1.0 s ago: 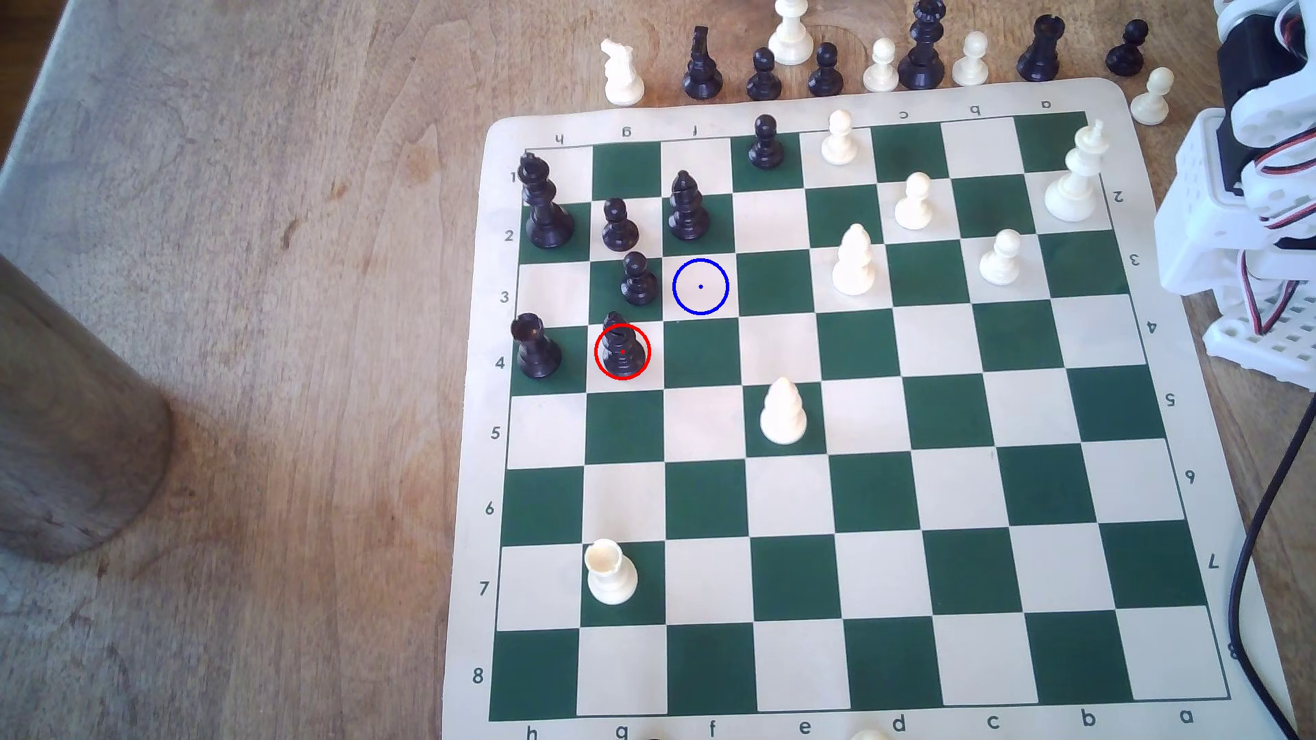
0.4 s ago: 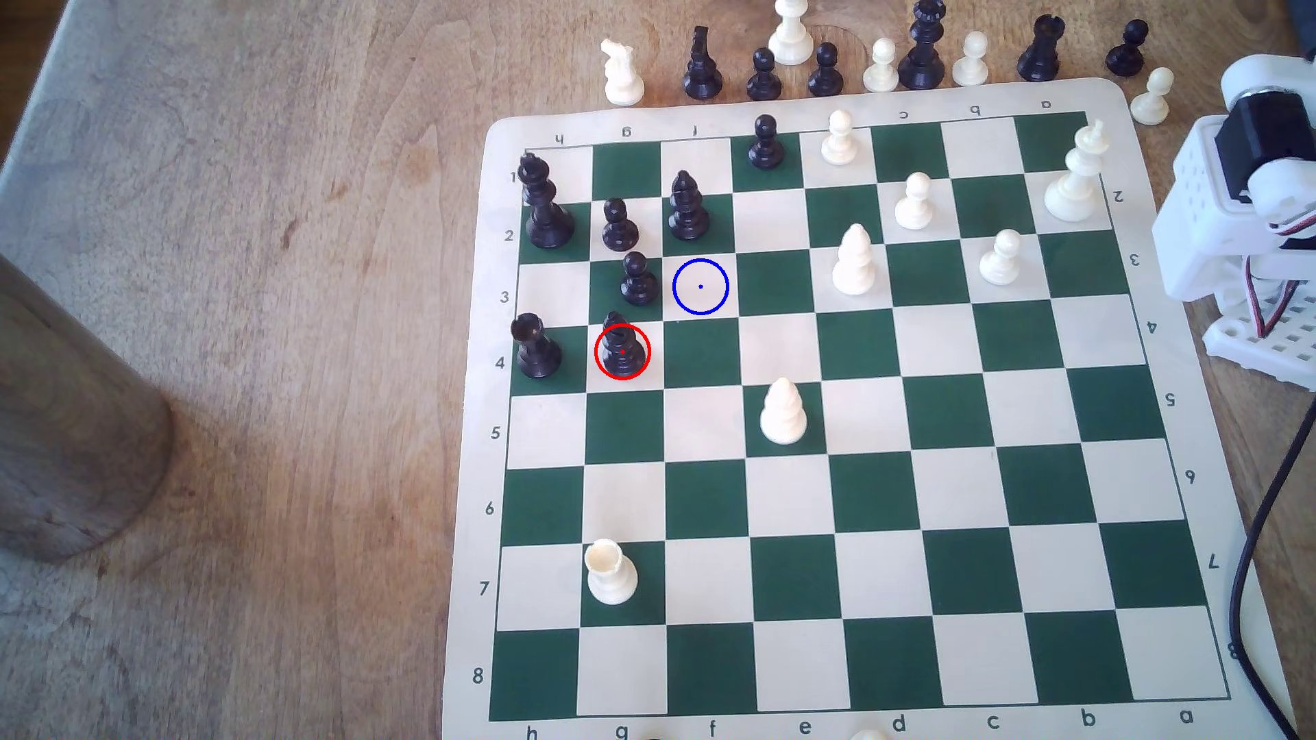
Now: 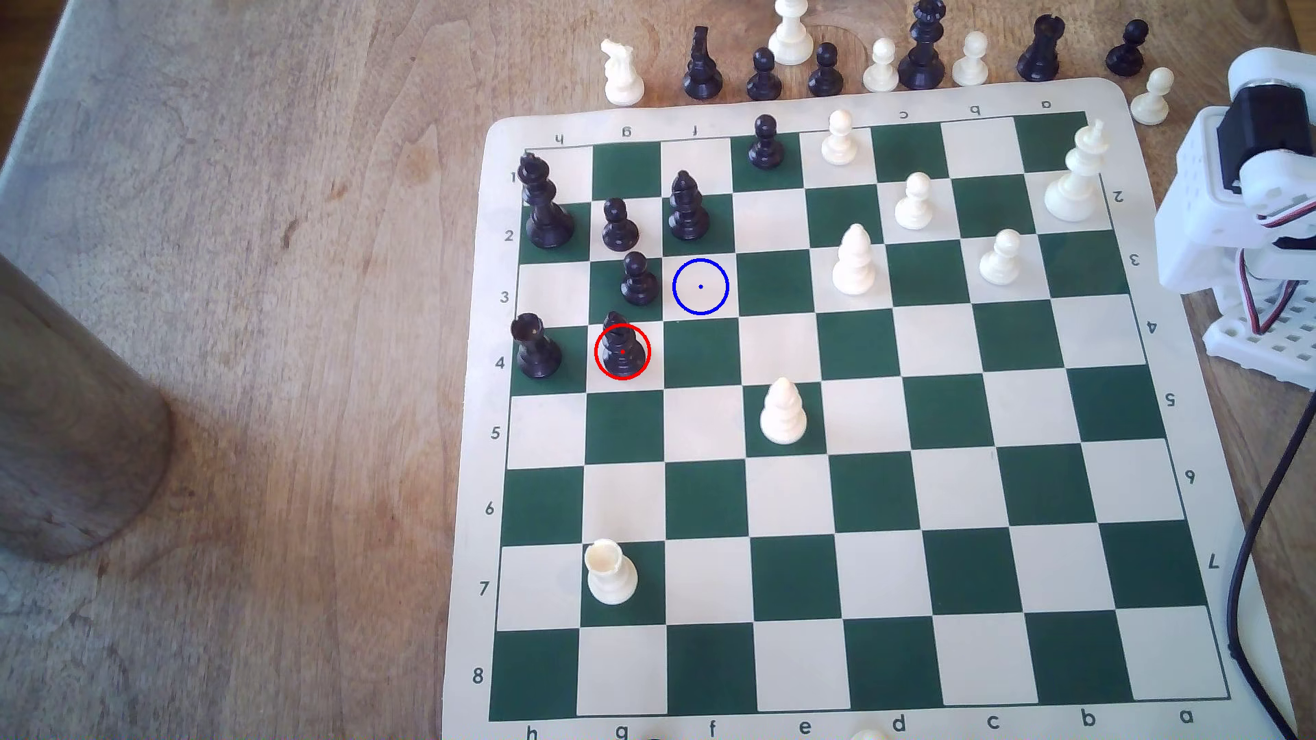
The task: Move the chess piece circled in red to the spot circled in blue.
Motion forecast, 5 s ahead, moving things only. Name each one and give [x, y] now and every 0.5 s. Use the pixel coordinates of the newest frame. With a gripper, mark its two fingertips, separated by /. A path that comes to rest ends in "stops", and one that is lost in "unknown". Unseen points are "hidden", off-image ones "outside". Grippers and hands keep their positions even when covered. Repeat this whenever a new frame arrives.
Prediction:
black chess piece: [621, 345] [621, 345] [621, 345] [621, 345] [621, 345] [621, 345] [621, 345] [621, 345] [621, 345] [621, 345] [620, 317]
gripper: outside [861, 11]/[861, 12] [773, 143]/[775, 160] [706, 231]/[713, 280] [663, 274]/[672, 328] [635, 308]/[642, 359] [629, 338]/[637, 388] [605, 321]/[610, 370] [602, 327]/[606, 376] [596, 327]/[598, 340] [597, 316]/[598, 329]

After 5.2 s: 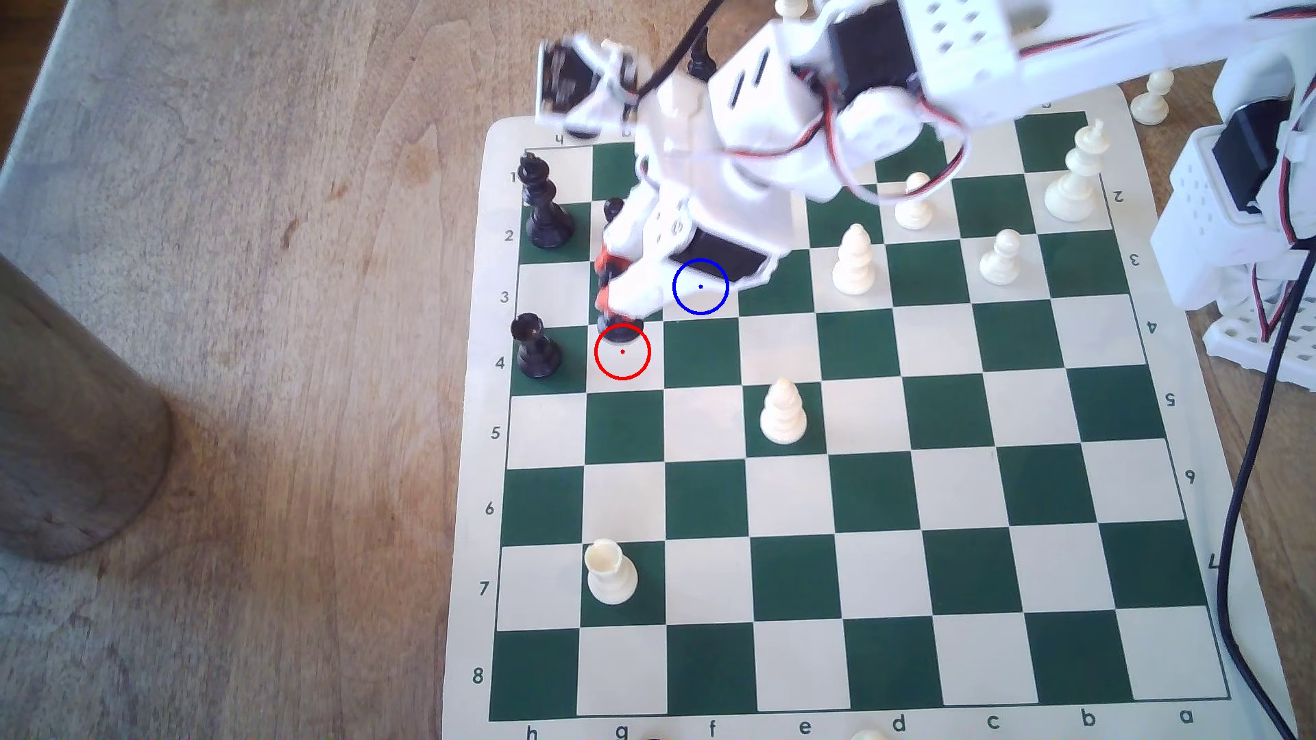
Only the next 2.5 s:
black chess piece: [619, 306] [658, 273] [697, 241] [693, 262] stops
gripper: [594, 285]/[595, 299] [658, 225]/[658, 239] [673, 218]/[672, 230] [662, 229]/[661, 241] [660, 245]/[660, 257] [671, 248]/[671, 263]

